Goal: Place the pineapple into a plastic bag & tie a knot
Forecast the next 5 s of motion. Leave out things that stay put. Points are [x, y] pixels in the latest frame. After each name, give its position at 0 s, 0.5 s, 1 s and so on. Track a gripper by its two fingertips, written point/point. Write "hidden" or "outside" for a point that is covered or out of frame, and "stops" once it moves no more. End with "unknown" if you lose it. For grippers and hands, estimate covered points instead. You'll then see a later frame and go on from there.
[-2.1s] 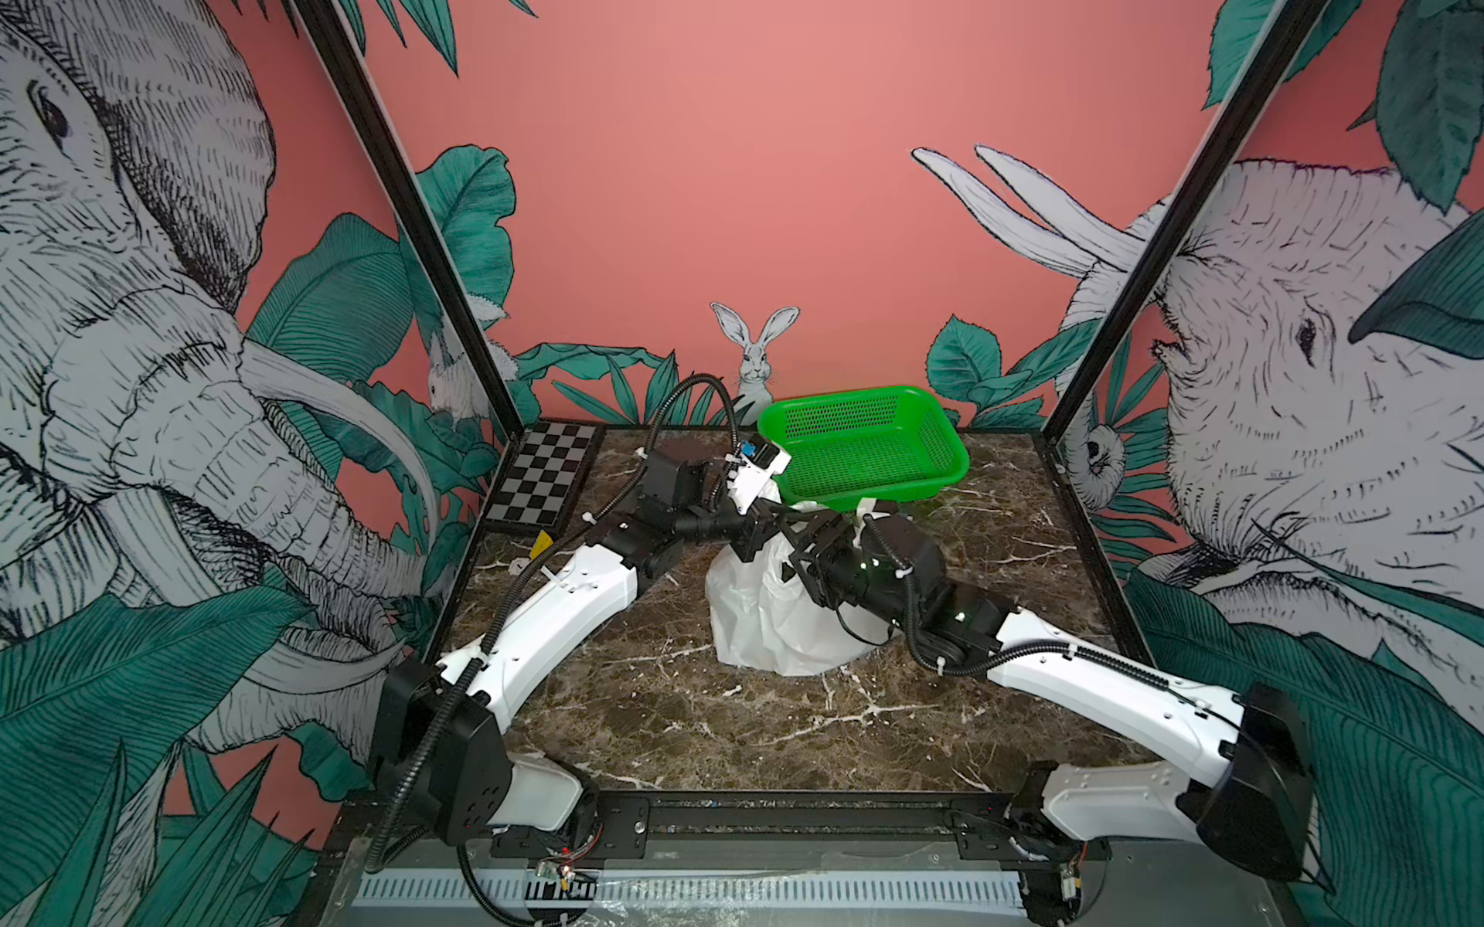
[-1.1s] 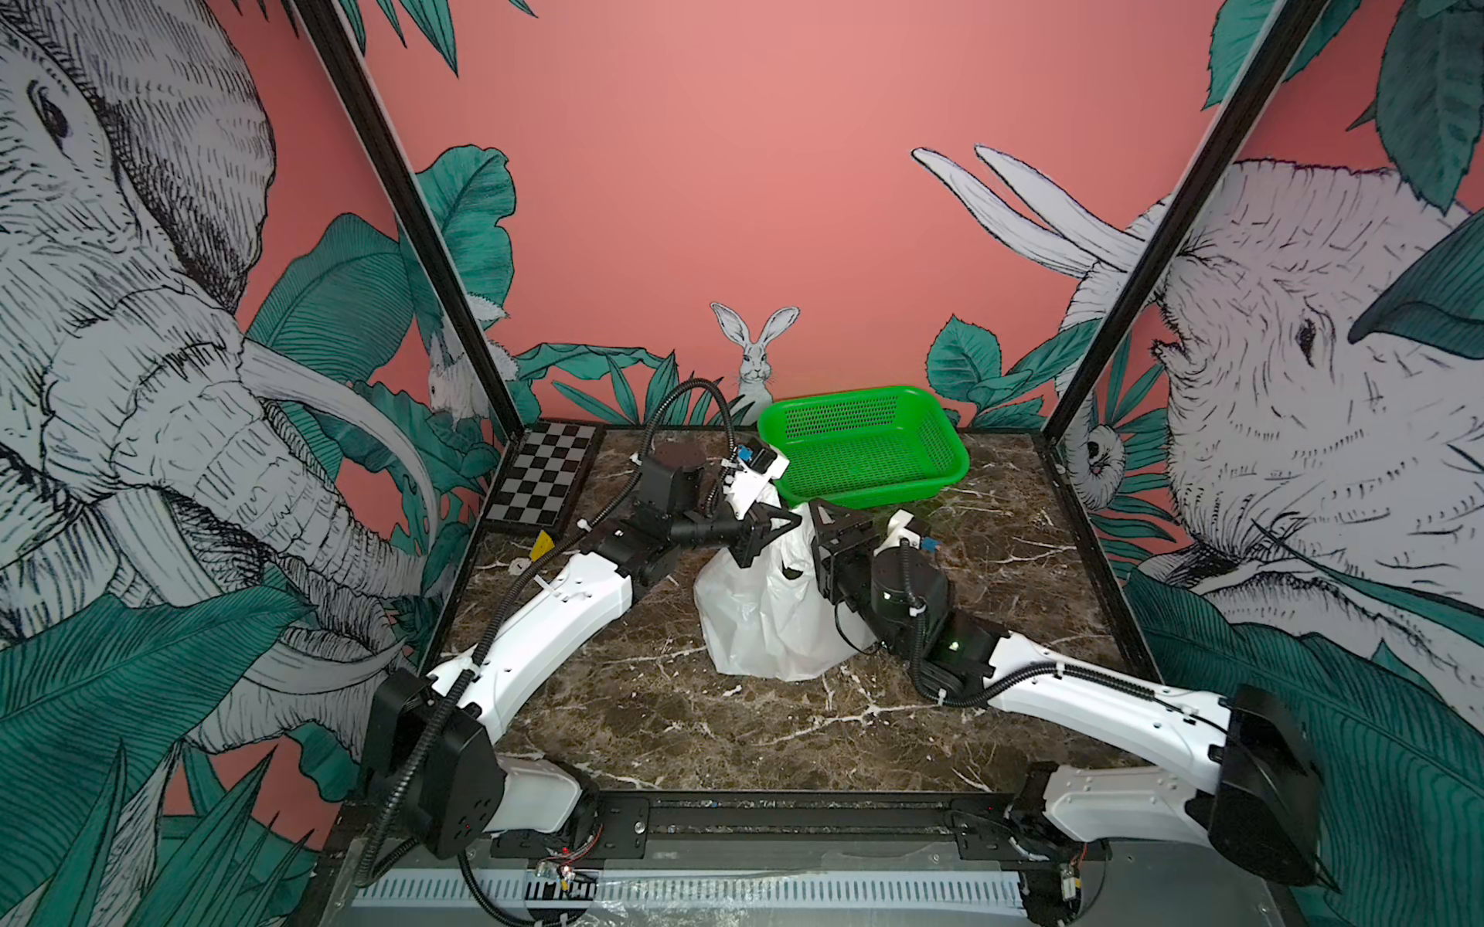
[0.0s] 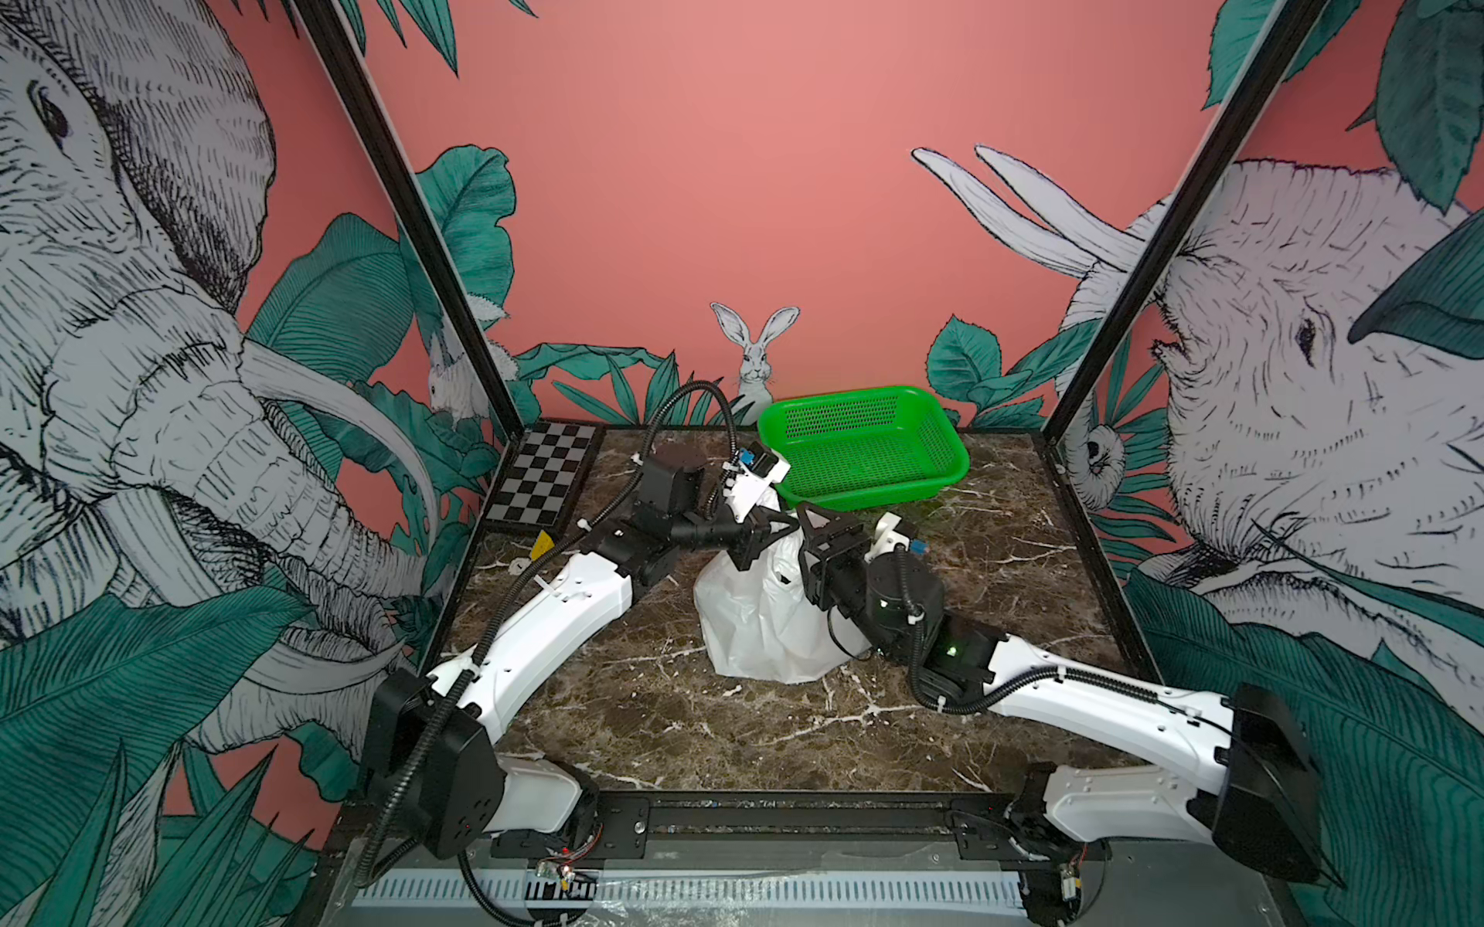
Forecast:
white plastic bag: [777, 605] [777, 605] [777, 605] [774, 605] [765, 603] [758, 603] [756, 605] [758, 612] [755, 616] [752, 606] [756, 573]
robot's left gripper: [799, 524]/[800, 525] [798, 526]/[798, 527] [798, 523]/[798, 524] [798, 527]/[798, 528] [800, 544]/[800, 545] [785, 533]/[796, 548] [733, 475]/[766, 496] [728, 520]/[759, 540] [729, 534]/[756, 552] [714, 511]/[746, 524] [689, 464]/[727, 472]
robot's right gripper: [798, 506]/[797, 544] [822, 515]/[819, 553] [796, 517]/[796, 555] [786, 512]/[784, 549] [778, 507]/[773, 537] [789, 508]/[788, 509] [779, 518]/[779, 520] [768, 512]/[766, 538] [718, 518]/[721, 547] [718, 524]/[718, 526] [757, 460]/[757, 462]

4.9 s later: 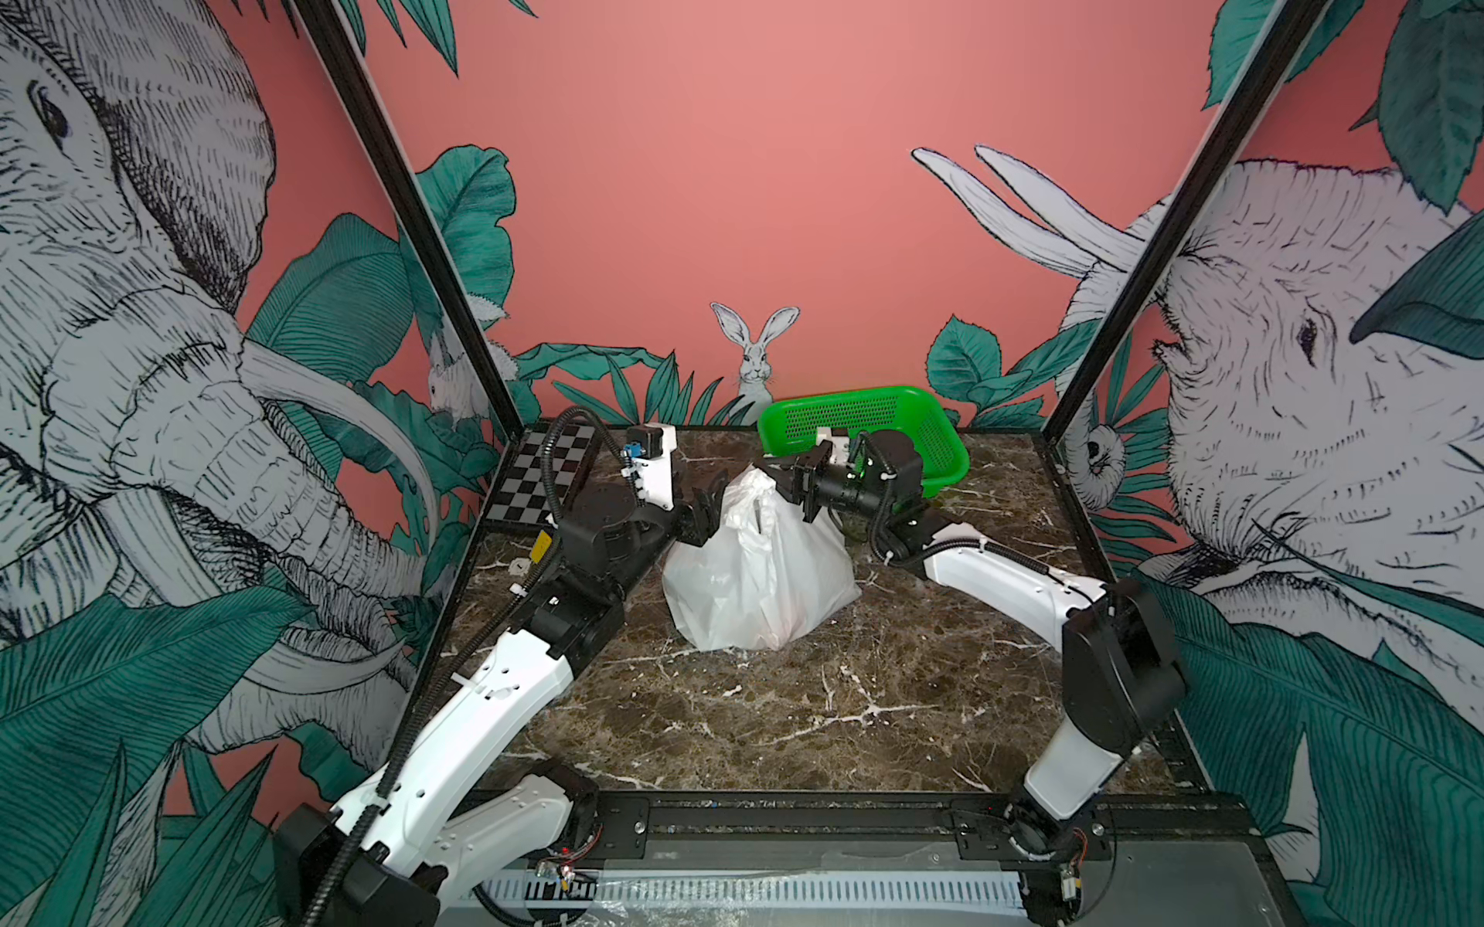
robot's left gripper: [687, 463]/[726, 471] [717, 486]/[753, 501] [724, 526]/[755, 544] [714, 530]/[746, 549] [686, 512]/[731, 530] [677, 465]/[722, 477] [723, 503]/[757, 525] [725, 511]/[759, 534] [759, 526]/[760, 527] stops
robot's right gripper: [754, 463]/[754, 465] [766, 487]/[766, 489] [746, 518]/[750, 536] [740, 531]/[741, 533] [751, 498]/[752, 499] [744, 493]/[745, 494] [754, 502]/[755, 503] [756, 505]/[756, 506] [756, 509]/[757, 510] [801, 493]/[809, 511] [786, 514]/[798, 545]

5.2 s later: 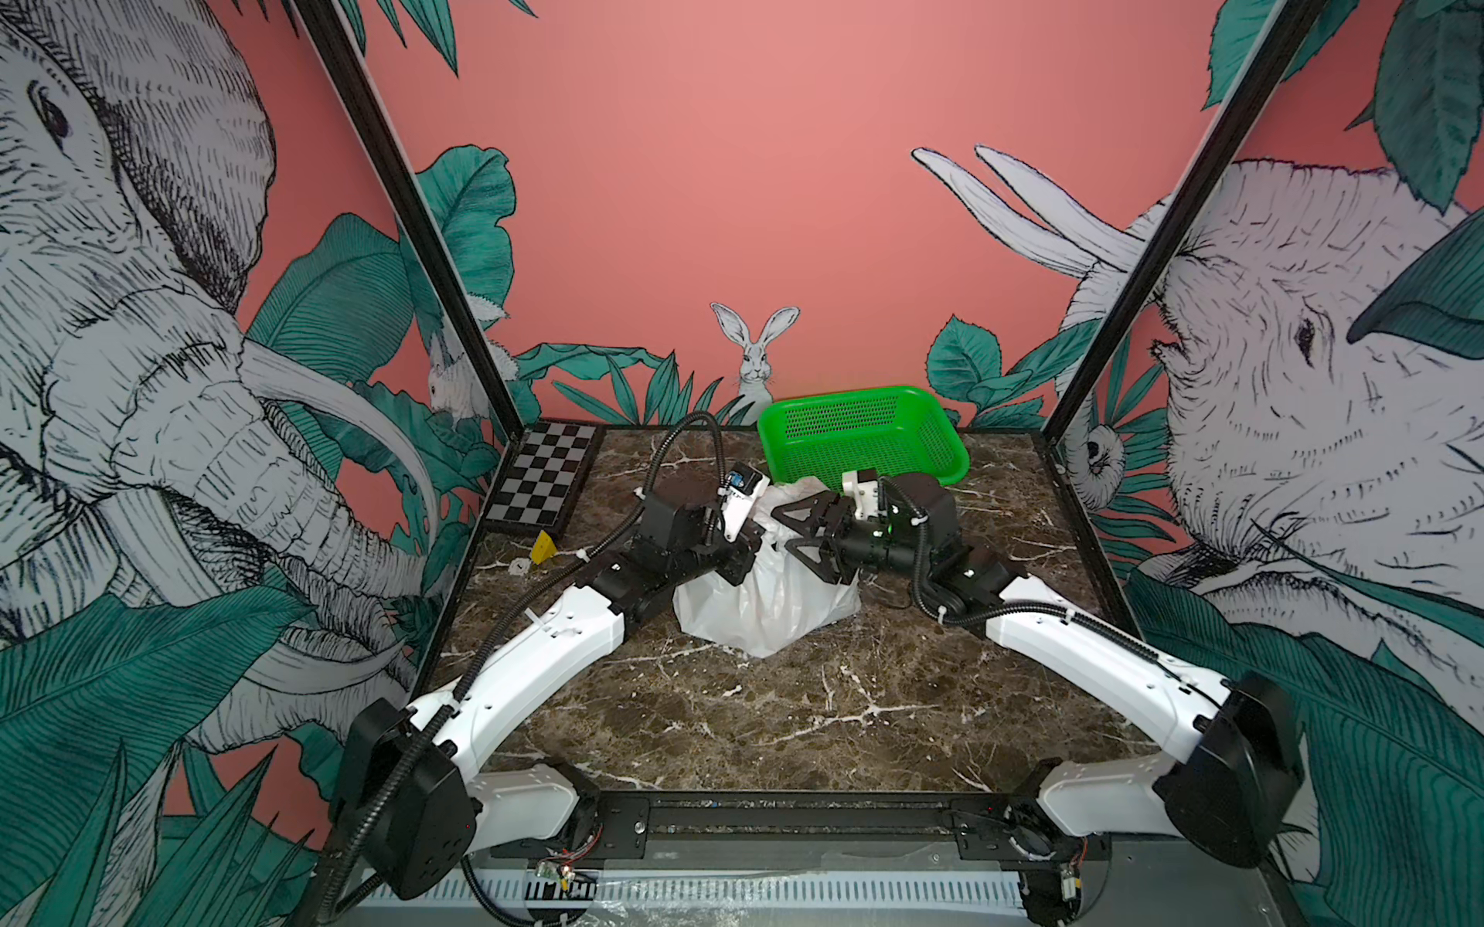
white plastic bag: [768, 575] [771, 584] [776, 595] stops
robot's left gripper: [764, 528]/[765, 528] [776, 540]/[777, 541] [795, 548]/[796, 549] [794, 534]/[816, 552] [726, 466]/[771, 482] [751, 494]/[788, 505] [784, 556]/[812, 568] [757, 525]/[792, 532] [746, 486]/[774, 480] [765, 487]/[781, 482] [779, 489]/[781, 488]
robot's right gripper: [775, 511]/[788, 543] [762, 504]/[775, 533] [767, 514]/[770, 519] [781, 496]/[782, 498] [801, 494]/[801, 496] [806, 488]/[806, 496] [800, 488]/[800, 496] stops

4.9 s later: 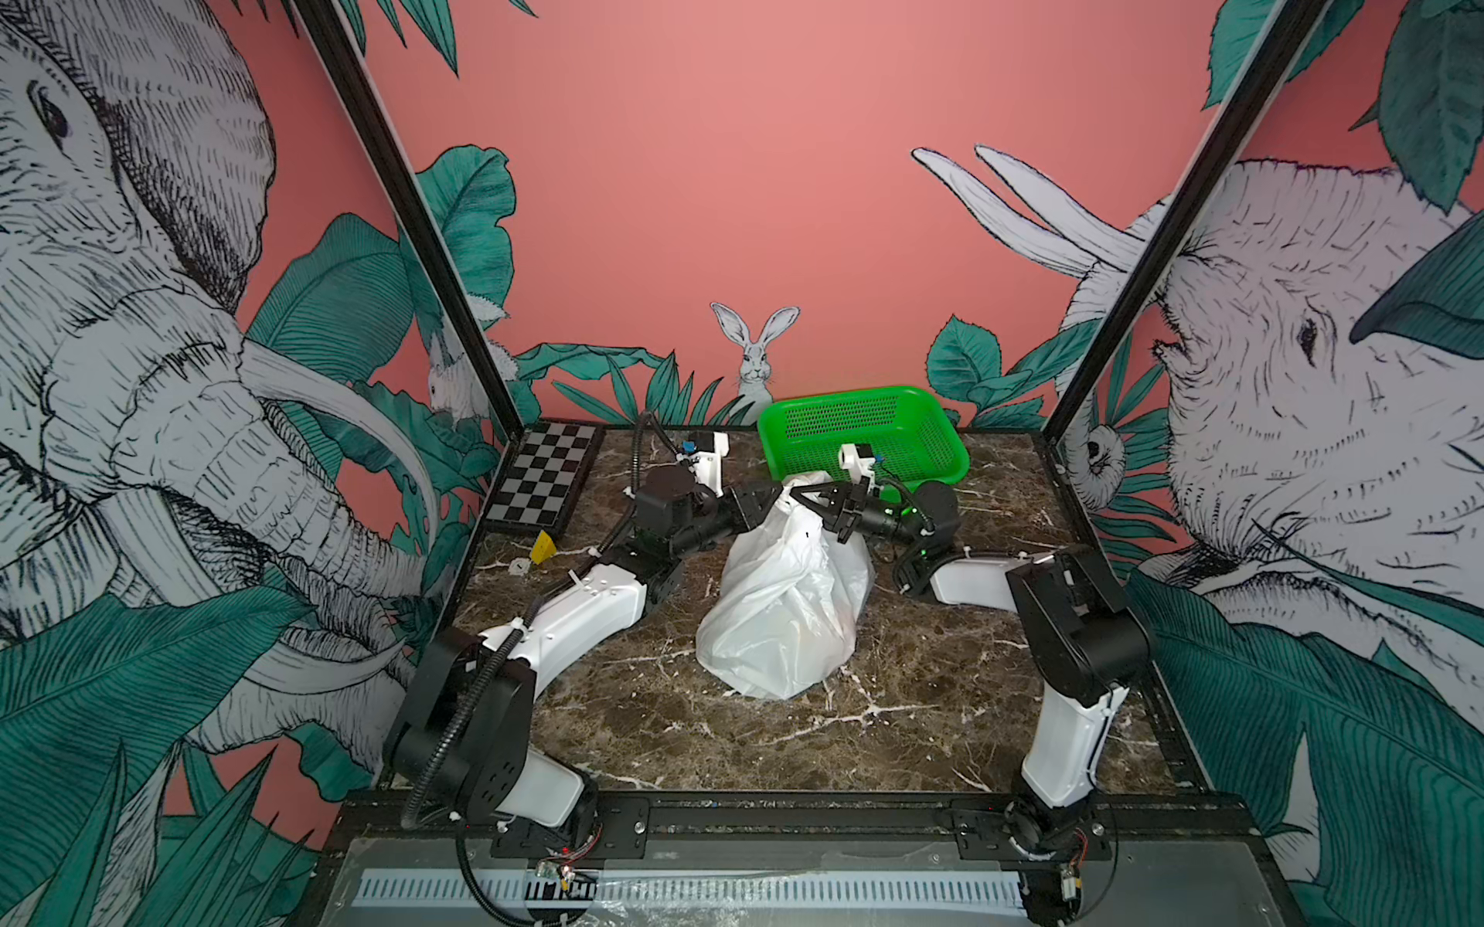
robot's left gripper: [775, 489]/[783, 487] [776, 489]/[786, 486] [776, 495]/[795, 489] [783, 490]/[784, 489] [782, 488]/[783, 488] [782, 488]/[784, 487] [780, 486]/[782, 486] [754, 484]/[754, 484] [748, 484]/[749, 484] [761, 488]/[762, 488] [753, 500]/[780, 492]
robot's right gripper: [791, 491]/[791, 492] [793, 493]/[793, 494] [793, 494]/[793, 495] [794, 493]/[793, 495] [838, 507]/[837, 520] [819, 554]/[824, 566] [821, 554]/[821, 555] [886, 556]/[886, 557] [871, 551]/[880, 567] [822, 557]/[825, 563] [823, 554]/[823, 555]

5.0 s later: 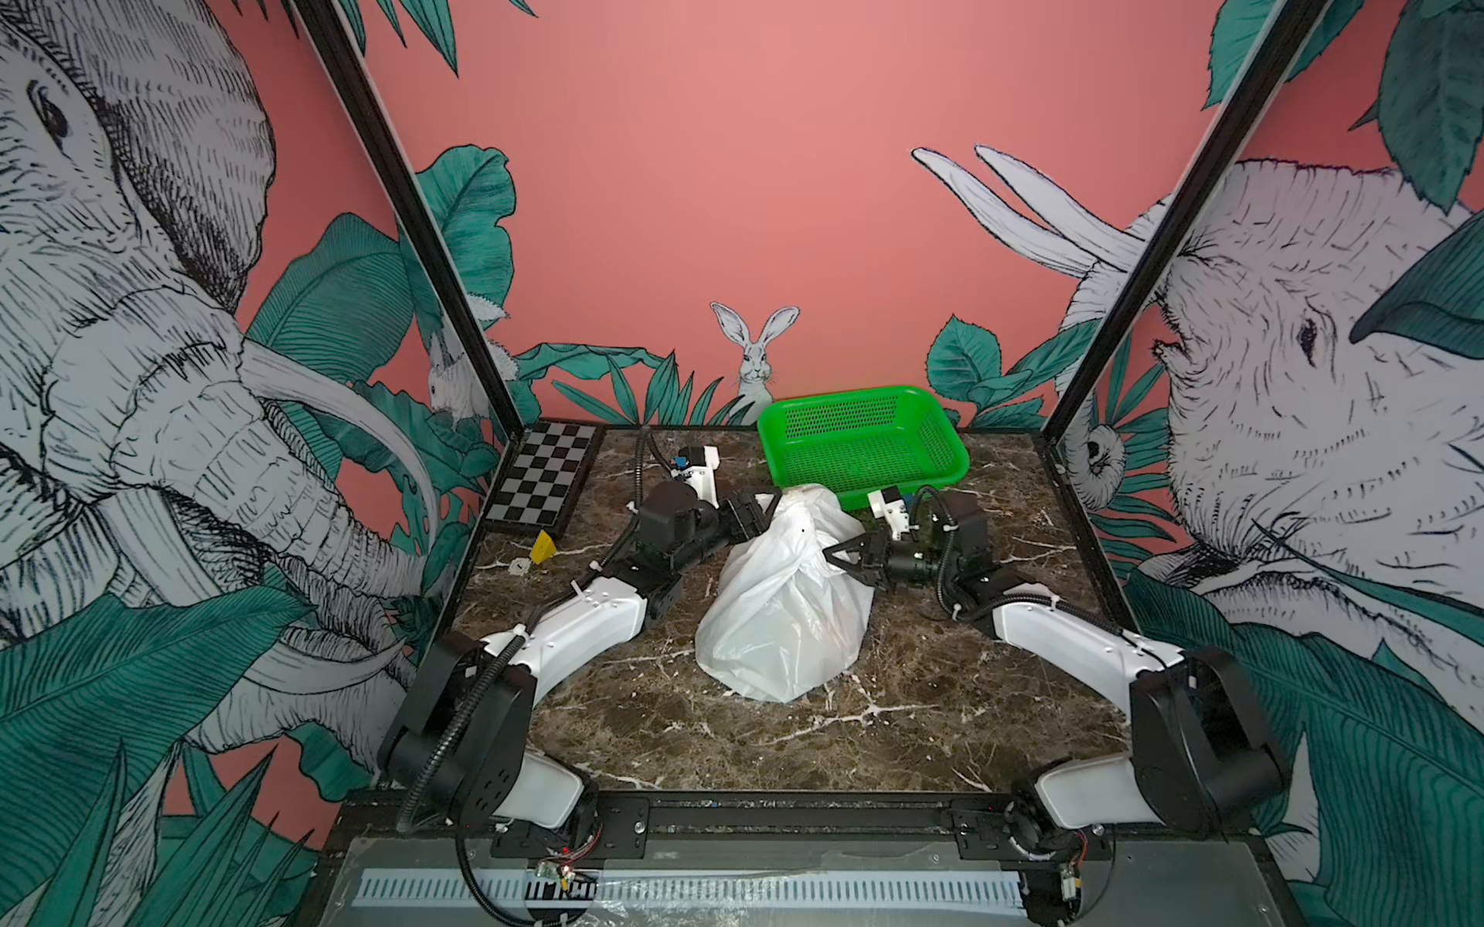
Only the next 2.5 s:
robot's left gripper: [753, 500]/[780, 492] [758, 493]/[759, 493] [700, 494]/[732, 482] [552, 532]/[619, 527] [555, 562]/[613, 561] [581, 553]/[636, 557]
robot's right gripper: [823, 554]/[823, 555] [863, 547]/[863, 548] [918, 548]/[933, 574] [1018, 542]/[1077, 574] [962, 569]/[1022, 572] [962, 559]/[1020, 561]

